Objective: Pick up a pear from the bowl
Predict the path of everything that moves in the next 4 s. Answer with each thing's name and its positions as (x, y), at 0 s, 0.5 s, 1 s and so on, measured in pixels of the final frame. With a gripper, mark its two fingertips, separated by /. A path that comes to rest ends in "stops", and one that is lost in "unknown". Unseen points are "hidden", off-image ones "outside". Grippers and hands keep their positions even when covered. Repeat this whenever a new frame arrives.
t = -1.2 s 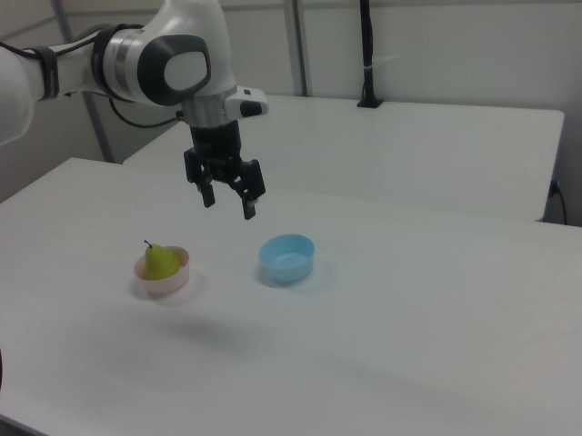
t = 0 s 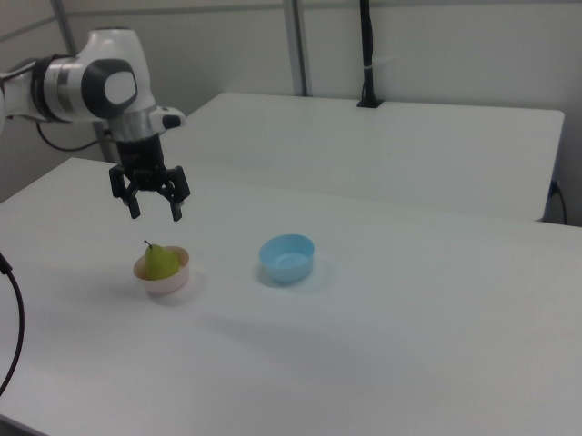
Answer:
green pear: (161, 265) (161, 265) (165, 259) (171, 248) (177, 239) (227, 267) (231, 277) (235, 286) (239, 295)
gripper: (178, 219)/(140, 217) (177, 255)/(141, 256) (183, 264)/(151, 267) (180, 259)/(155, 262) (194, 240)/(165, 242) (243, 269)/(213, 269) (254, 290)/(224, 290) (260, 274)/(219, 275) (239, 221)/(198, 217)

